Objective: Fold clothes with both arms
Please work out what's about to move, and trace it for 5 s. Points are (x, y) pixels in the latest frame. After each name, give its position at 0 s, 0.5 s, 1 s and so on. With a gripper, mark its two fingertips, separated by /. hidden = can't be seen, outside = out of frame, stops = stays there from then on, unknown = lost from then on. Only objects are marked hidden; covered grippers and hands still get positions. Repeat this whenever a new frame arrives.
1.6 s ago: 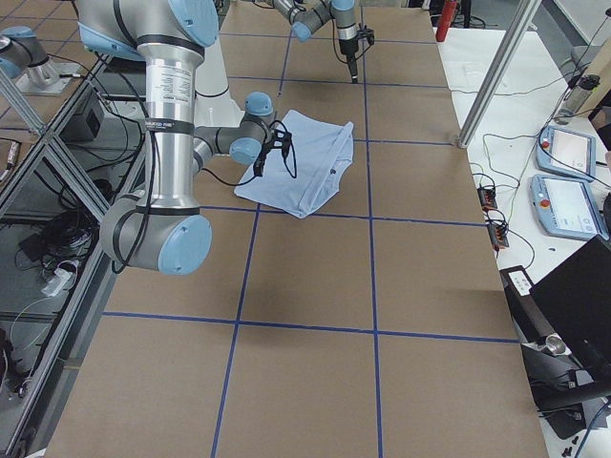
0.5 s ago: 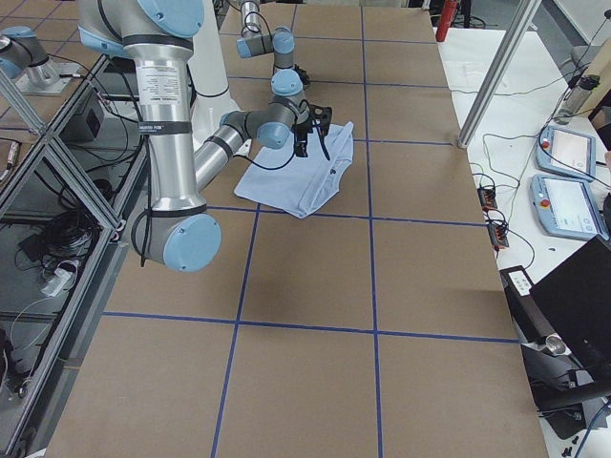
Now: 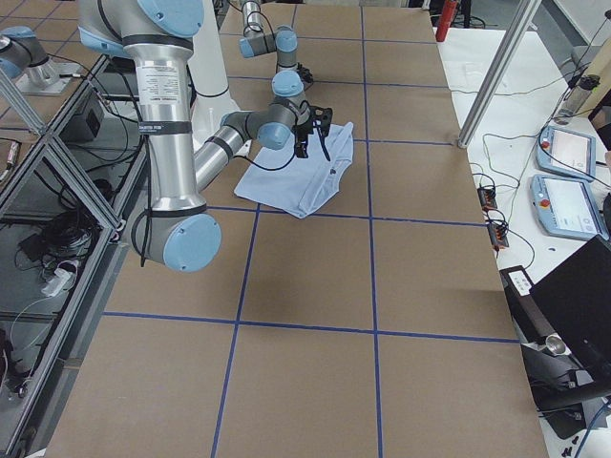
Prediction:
light blue shirt: (300, 163) (300, 163) (300, 163) (302, 162) (303, 161) (319, 152) (331, 147) (343, 143) (353, 139) stops
robot's left gripper: (284, 109)/(291, 118) (284, 110)/(291, 118) (286, 113)/(290, 118) (290, 115)/(290, 115) (306, 109)/(306, 109) (340, 105)/(341, 105) (375, 99)/(375, 99) (401, 113)/(401, 113) (409, 112)/(411, 114) (412, 94)/(419, 101) (393, 81)/(398, 88)

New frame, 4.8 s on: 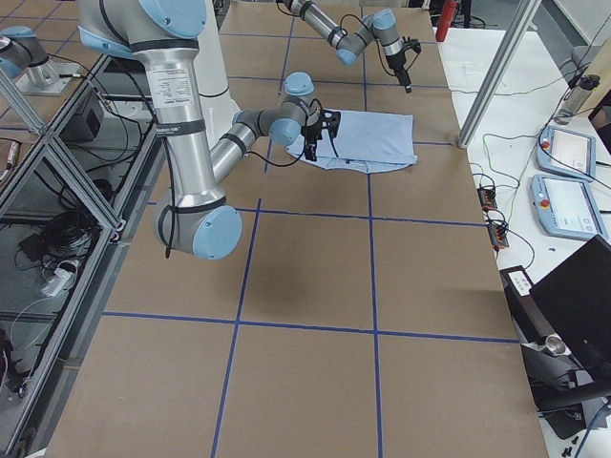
robot's left gripper: (402, 87)/(407, 94) (385, 75)/(390, 82) (377, 74)/(381, 81) (374, 77)/(378, 84) stops
robot's right gripper: (319, 140)/(314, 160) (315, 129)/(314, 145) (299, 130)/(304, 143) (294, 138)/(300, 147) (293, 142)/(297, 146) (294, 144)/(297, 147) (298, 147)/(298, 147) (300, 158)/(300, 158) (293, 165)/(293, 166) (307, 153)/(311, 164) (327, 149)/(331, 164)

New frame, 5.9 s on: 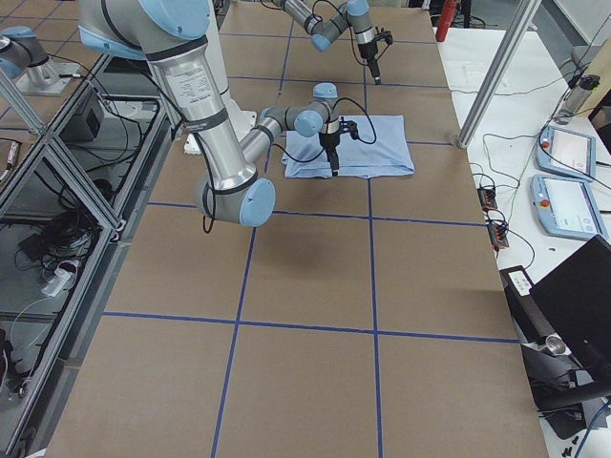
robot's left gripper: (373, 79)/(377, 86) (374, 79)/(377, 86) (374, 79)/(377, 86) (370, 80)/(374, 87) (354, 86)/(361, 90) (348, 82)/(355, 85) (348, 81)/(355, 84) (348, 81)/(354, 84) (347, 81)/(354, 85) (343, 82)/(350, 85) (306, 94)/(316, 99)
robot's right gripper: (330, 162)/(334, 175) (332, 165)/(337, 178) (340, 175)/(346, 188) (344, 158)/(351, 172) (345, 146)/(351, 161) (363, 149)/(370, 164) (373, 158)/(380, 173) (377, 164)/(384, 179) (384, 172)/(392, 186) (385, 164)/(393, 179) (362, 154)/(367, 172)

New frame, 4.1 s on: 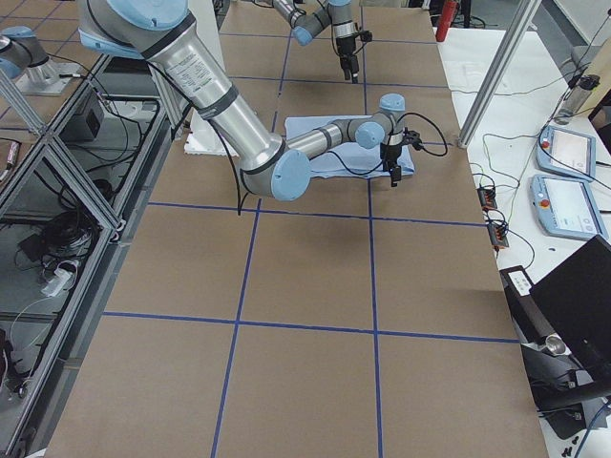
robot's left gripper: (347, 82)/(354, 85) (338, 83)/(345, 86) (299, 98)/(309, 104) (286, 109)/(296, 118) (286, 115)/(296, 124) (283, 116)/(291, 125) (283, 117)/(291, 125) (285, 119)/(291, 125) (287, 122)/(288, 122) (287, 118)/(288, 119) (286, 116)/(286, 116)
robot's right gripper: (385, 172)/(393, 186) (382, 161)/(390, 177) (357, 152)/(362, 170) (348, 146)/(350, 165) (347, 147)/(349, 166) (347, 147)/(349, 166) (347, 147)/(349, 166) (348, 148)/(349, 167) (348, 148)/(349, 167) (346, 147)/(346, 165) (320, 139)/(314, 157)

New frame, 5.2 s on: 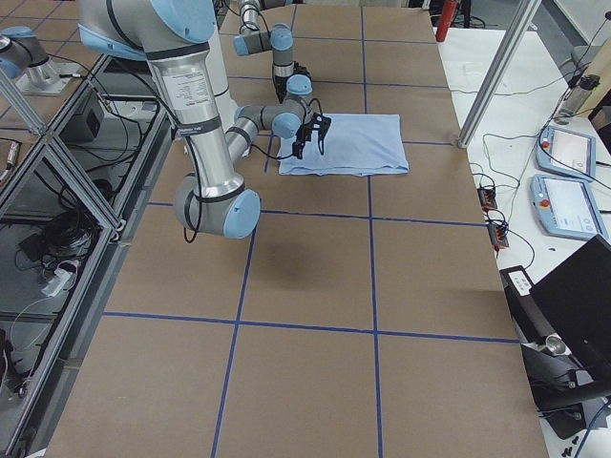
light blue shirt: (343, 144) (343, 144) (343, 144) (343, 144) (343, 144) (343, 144) (343, 144) (344, 144) (337, 142) (330, 139) (323, 136)
robot's left gripper: (286, 116)/(286, 117) (285, 115)/(286, 116) (285, 115)/(286, 115) (285, 115)/(285, 116) (285, 115)/(286, 116) (285, 115)/(286, 116) (285, 115)/(286, 116) (285, 115)/(286, 116) (285, 115)/(286, 115) (277, 109)/(277, 109) (261, 101)/(261, 102)
robot's right gripper: (308, 142)/(300, 159) (295, 150)/(286, 165) (293, 153)/(283, 167) (287, 155)/(277, 169) (283, 156)/(273, 170) (283, 157)/(274, 170) (284, 160)/(278, 168) (284, 162)/(283, 164) (287, 158)/(286, 159) (283, 149)/(283, 150) (270, 137)/(269, 137)

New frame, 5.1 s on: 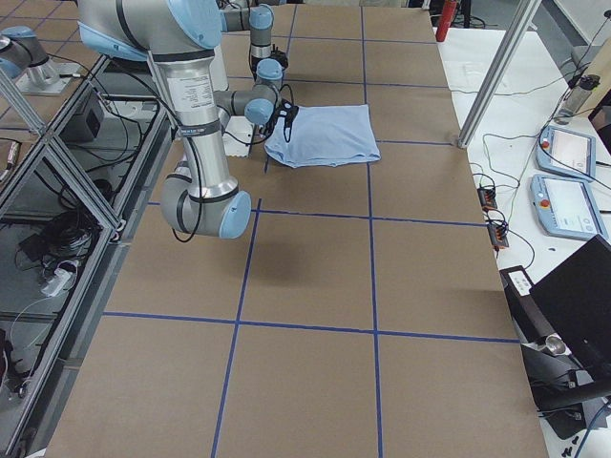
light blue shirt: (323, 135) (330, 135) (337, 134) (344, 134) stops
robot's left gripper: (261, 101)/(261, 102) (285, 96)/(286, 97) (314, 96)/(314, 96) (345, 97)/(346, 97) (375, 97)/(382, 102) (376, 89)/(385, 96) (381, 65)/(388, 73) (388, 24)/(388, 33) outside outside outside
robot's right gripper: (270, 136)/(270, 137) (298, 134)/(298, 135) (329, 129)/(328, 130) (359, 132)/(358, 133) (388, 139)/(384, 147) (388, 131)/(383, 147) (381, 131)/(382, 145) (401, 173)/(408, 190) (395, 230)/(405, 255) (370, 257)/(378, 287) (355, 274)/(358, 306)

